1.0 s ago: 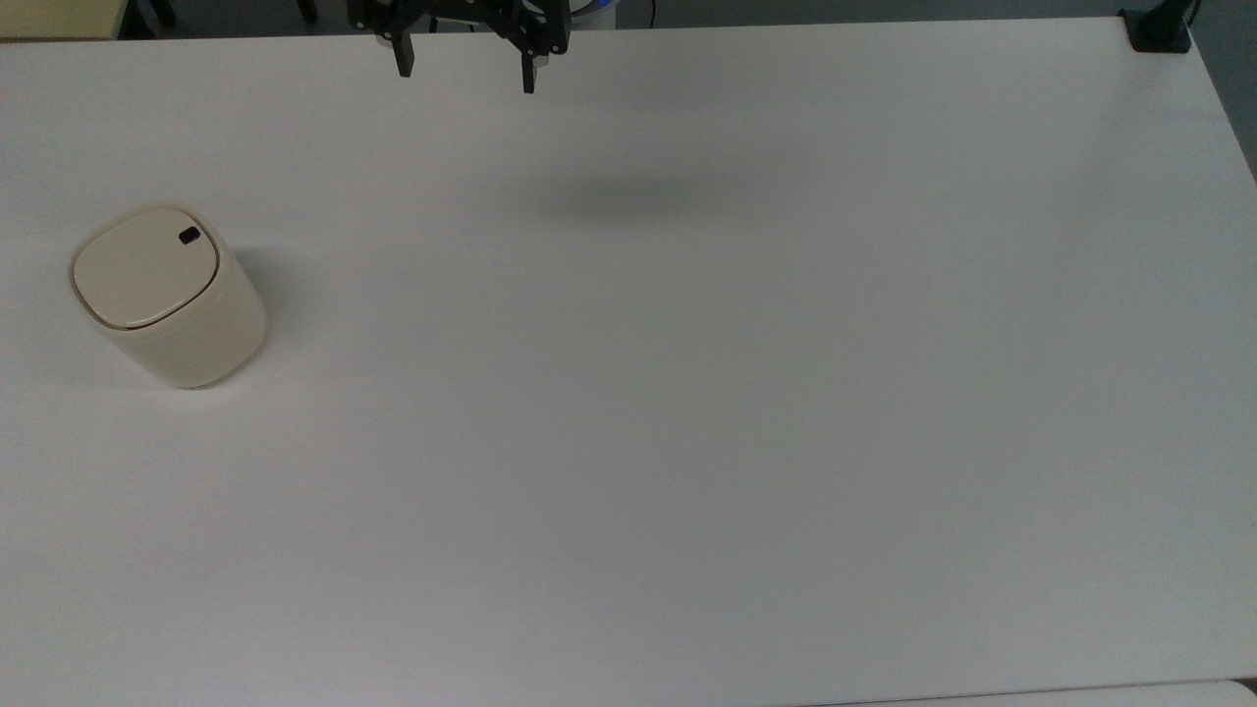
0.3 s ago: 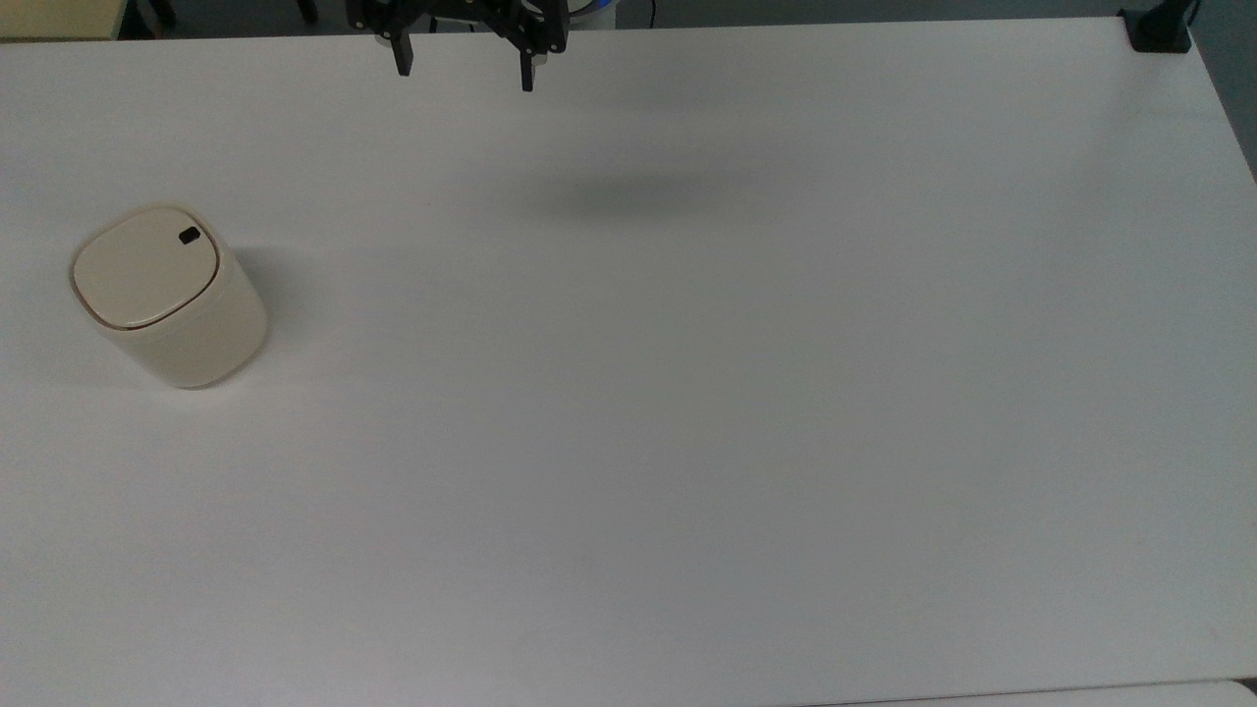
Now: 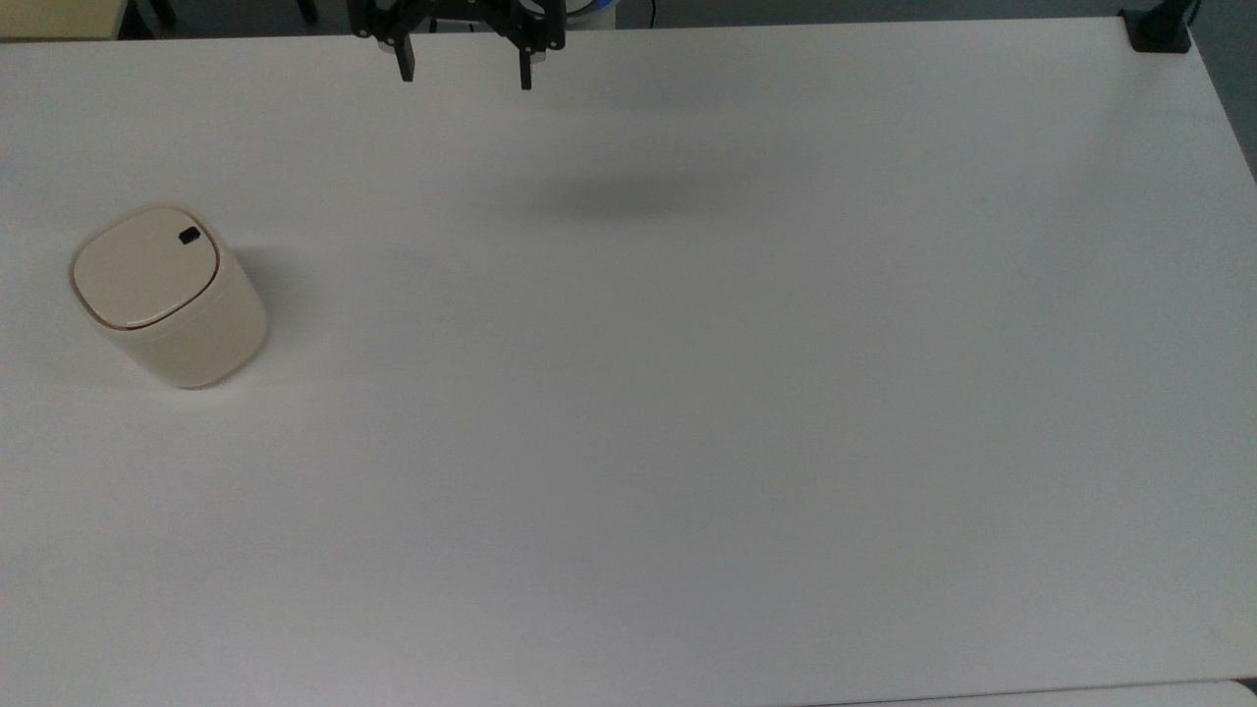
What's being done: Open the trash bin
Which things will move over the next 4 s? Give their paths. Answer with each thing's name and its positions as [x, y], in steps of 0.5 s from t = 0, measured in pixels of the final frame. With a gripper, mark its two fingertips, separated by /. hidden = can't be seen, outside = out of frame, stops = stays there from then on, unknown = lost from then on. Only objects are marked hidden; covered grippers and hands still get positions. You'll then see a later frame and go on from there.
gripper: [414, 74]/[523, 80] [460, 85]/[480, 85] [422, 91]/[425, 91] [275, 154]/[277, 155] [187, 222]/[189, 224] [179, 248]/[181, 250] [170, 231]/[173, 232] [323, 170]/[330, 172] [465, 122]/[478, 123]

